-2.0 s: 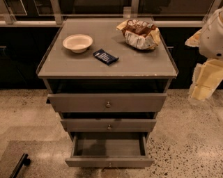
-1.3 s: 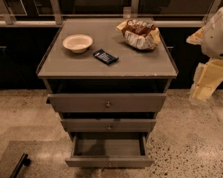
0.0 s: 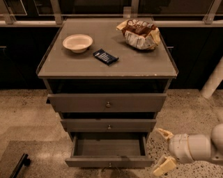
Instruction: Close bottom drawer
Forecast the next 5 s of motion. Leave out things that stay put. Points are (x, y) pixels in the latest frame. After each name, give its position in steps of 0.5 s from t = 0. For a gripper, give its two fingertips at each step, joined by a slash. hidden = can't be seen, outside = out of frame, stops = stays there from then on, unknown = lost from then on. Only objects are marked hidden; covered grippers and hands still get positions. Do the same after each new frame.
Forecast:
robot gripper with yellow fingers: (156, 130)/(154, 174) (153, 133)/(150, 169) (148, 140)/(145, 160) (147, 149)/(147, 153) (154, 158)/(154, 160) (158, 165)/(158, 167) (153, 166)/(153, 168) (150, 170)/(150, 173) (150, 171)/(150, 173) (144, 173)/(144, 176) (139, 169)/(139, 171)

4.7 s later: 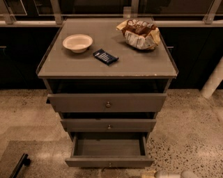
gray wooden drawer with knob: (110, 149) (110, 147) (110, 147) (110, 146) (109, 144) (110, 141) (110, 139) (110, 137) (110, 137) stops
robot gripper with yellow fingers: (142, 174)/(142, 176) (138, 167)/(138, 169) (137, 164)/(137, 166) (136, 163)/(136, 165) (134, 158)/(134, 160) (134, 155)/(134, 156) (134, 151)/(134, 153) (133, 148)/(133, 150) (133, 146)/(133, 148) (132, 145)/(132, 147) (131, 143)/(131, 145)

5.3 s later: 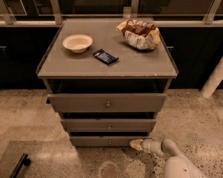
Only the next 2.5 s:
robot gripper with yellow fingers: (130, 142)/(130, 144) (132, 143)/(132, 145) (134, 144)/(134, 145) (138, 144)/(136, 147) (145, 142)/(138, 152) (151, 141)/(140, 156)

